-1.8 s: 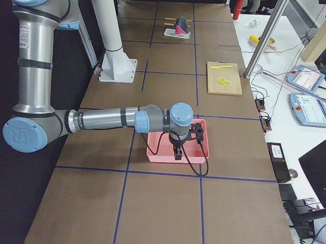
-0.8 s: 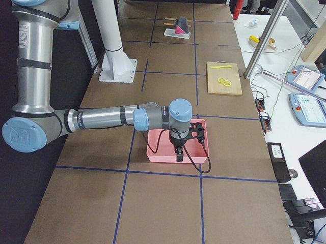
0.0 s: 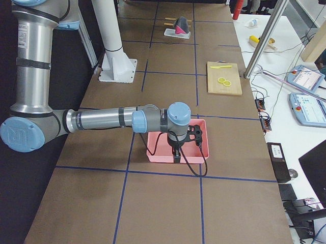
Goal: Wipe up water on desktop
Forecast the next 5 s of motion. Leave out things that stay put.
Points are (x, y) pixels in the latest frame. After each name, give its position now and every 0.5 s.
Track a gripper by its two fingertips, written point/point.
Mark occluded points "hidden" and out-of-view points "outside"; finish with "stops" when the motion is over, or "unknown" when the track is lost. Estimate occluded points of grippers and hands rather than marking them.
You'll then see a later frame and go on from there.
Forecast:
gray and pink cloth: (181, 26) (181, 26) (181, 26) (181, 26) (181, 26) (182, 26) (182, 26) (182, 33) (182, 42) (184, 54) (185, 62)
robot's left gripper: outside outside/(182, 3) (183, 9)/(181, 13) (183, 14)/(181, 18) (182, 16)/(181, 20) (182, 19)/(182, 20) (182, 19)/(182, 19) (185, 18)/(185, 19) (180, 34)/(180, 35) (181, 48)/(181, 48) (184, 55)/(184, 56)
robot's right gripper: (174, 143)/(176, 160) (172, 142)/(174, 159) (172, 142)/(173, 159) (171, 140)/(173, 157) (171, 140)/(173, 157) (171, 140)/(173, 157) (171, 140)/(173, 157) (172, 134)/(173, 150) (176, 122)/(178, 138) (178, 102)/(179, 116) (174, 76)/(176, 88)

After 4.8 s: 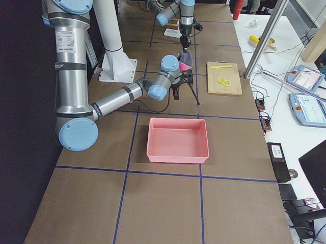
gray and pink cloth: (185, 61) (184, 64) (183, 68) (182, 70) (181, 69) (180, 68) (179, 67) (179, 66) (179, 66) (175, 71) (168, 78)
robot's left gripper: (184, 52)/(184, 52) (183, 59)/(183, 59) (182, 62)/(182, 62) (182, 61)/(182, 61) (181, 59)/(181, 59) (179, 57)/(180, 57) (179, 56)/(179, 56) (178, 56)/(179, 57) (178, 56)/(179, 57) (175, 52)/(179, 54) (177, 42)/(185, 43)
robot's right gripper: (176, 86)/(177, 99) (174, 65)/(177, 77) (172, 58)/(176, 69) (171, 58)/(175, 68) (171, 59)/(175, 69) (172, 60)/(176, 69) (172, 61)/(175, 68) (173, 63)/(175, 68) (174, 67)/(174, 67) (174, 66)/(174, 67) (169, 69)/(169, 69)

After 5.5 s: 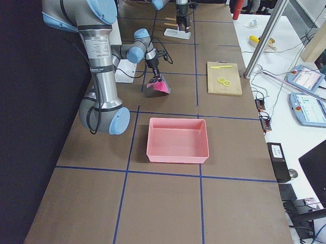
gray and pink cloth: (160, 85) (161, 99) (166, 90) (168, 87) (168, 86) (168, 85) (168, 84) (169, 85) (171, 89) (179, 105) (173, 131)
robot's left gripper: (181, 31)/(187, 33) (188, 21)/(192, 24) (193, 12)/(195, 16) (194, 8)/(195, 13) (194, 6)/(195, 11) (194, 4)/(194, 10) outside/(193, 5) outside outside outside outside
robot's right gripper: (160, 81)/(161, 81) (158, 96)/(158, 96) (163, 87)/(163, 87) (166, 76)/(166, 76) (165, 89)/(165, 89) (161, 100)/(161, 100) (160, 81)/(160, 82) (163, 72)/(163, 72) (166, 85)/(166, 86) (173, 100)/(173, 100) (168, 127)/(168, 128)

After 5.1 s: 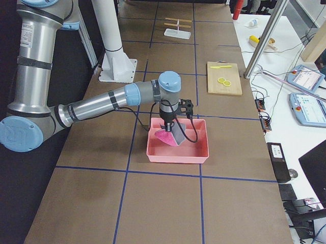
gray and pink cloth: (172, 135) (173, 135) (169, 144) stops
robot's left gripper: outside outside outside outside/(187, 1) outside outside outside stops
robot's right gripper: (168, 129)/(168, 130) (170, 130)/(170, 131) (170, 127)/(170, 134) (174, 127)/(176, 142) (169, 142)/(171, 160) (168, 151)/(170, 169) (168, 150)/(170, 168) (170, 149)/(173, 167) stops

